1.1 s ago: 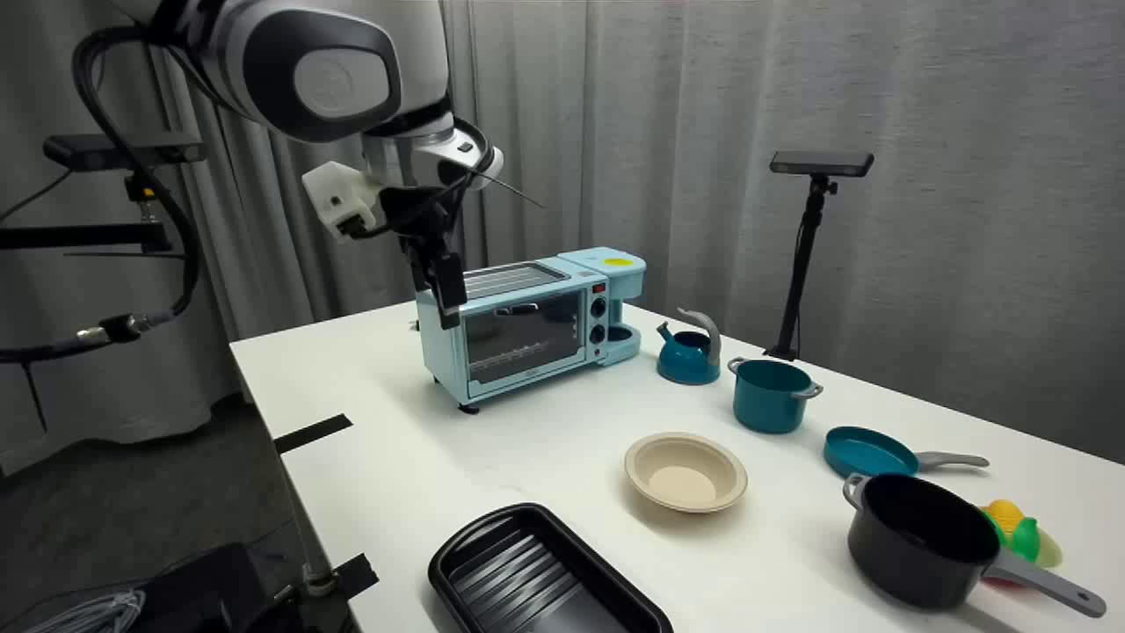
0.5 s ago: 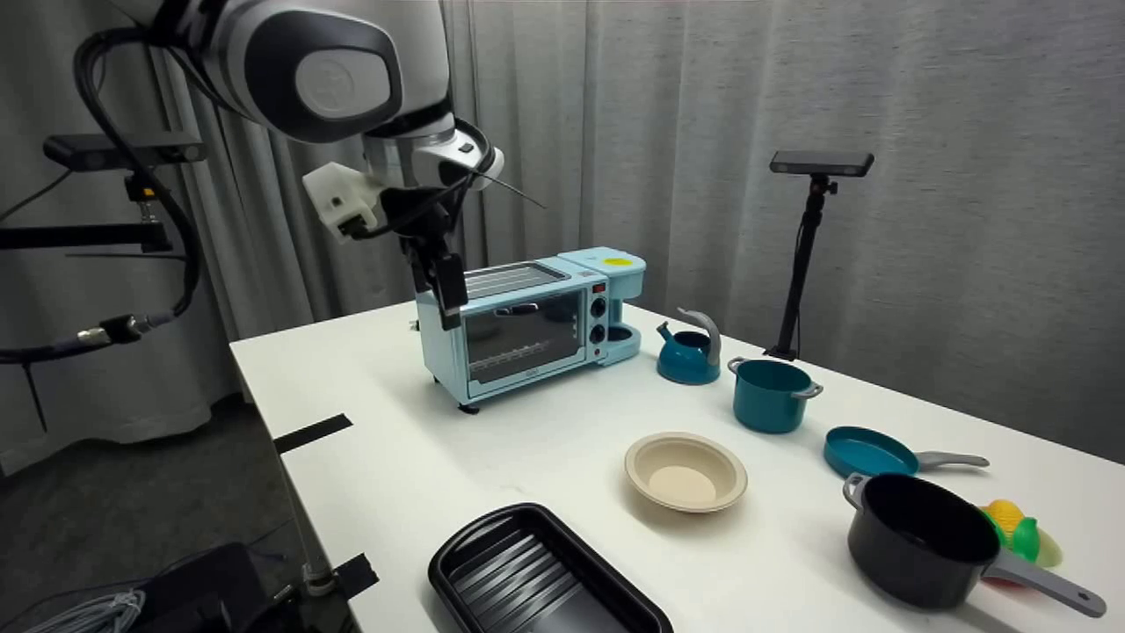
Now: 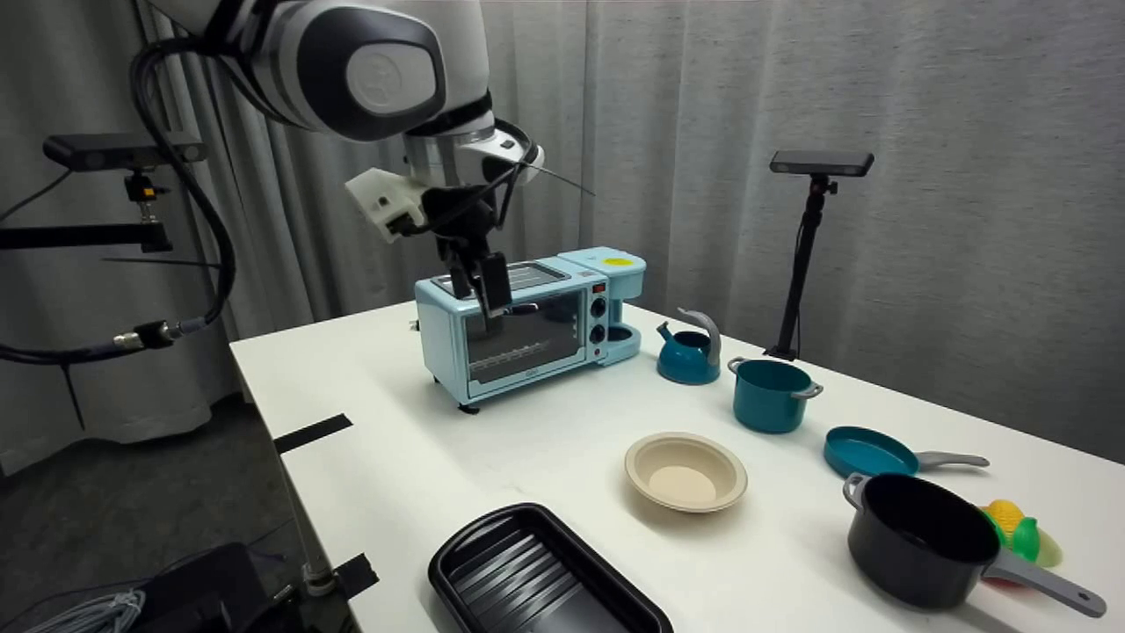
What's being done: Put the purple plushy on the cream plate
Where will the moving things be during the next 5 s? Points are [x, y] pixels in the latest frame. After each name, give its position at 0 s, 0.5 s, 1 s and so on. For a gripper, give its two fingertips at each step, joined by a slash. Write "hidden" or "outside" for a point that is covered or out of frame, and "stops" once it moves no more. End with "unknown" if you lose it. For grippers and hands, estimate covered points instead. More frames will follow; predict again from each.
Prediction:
purple eggplant plushy: hidden hidden hidden hidden hidden hidden hidden hidden hidden [746, 562] [729, 433]
gripper: [495, 328]/[466, 297] [597, 346]/[560, 318] [690, 395]/[642, 365] [781, 448]/[721, 409] [832, 538]/[763, 481] outside/[748, 557] outside/[721, 631] outside outside [761, 571]/[744, 553] [725, 428]/[710, 417]

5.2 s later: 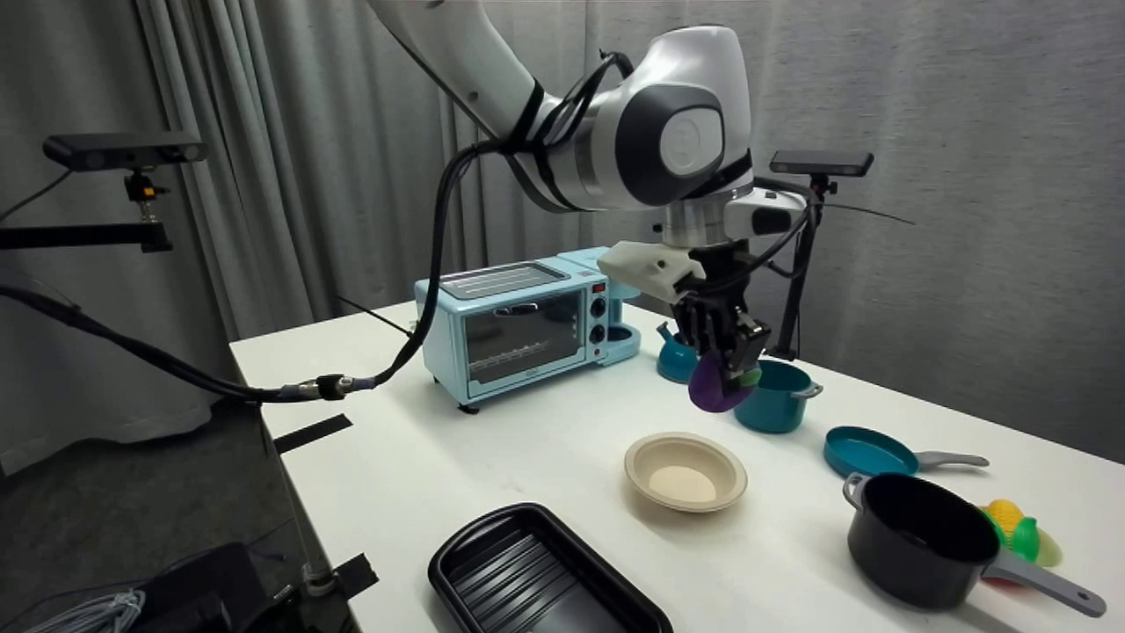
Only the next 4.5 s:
purple eggplant plushy: [722, 382] [709, 417] [695, 453] [685, 476] stops
gripper: [730, 394]/[715, 385] [716, 433]/[703, 424] [695, 485]/[683, 475] [693, 493]/[672, 476] [714, 461]/[672, 432] [726, 437]/[682, 408] [738, 431]/[693, 402] stops

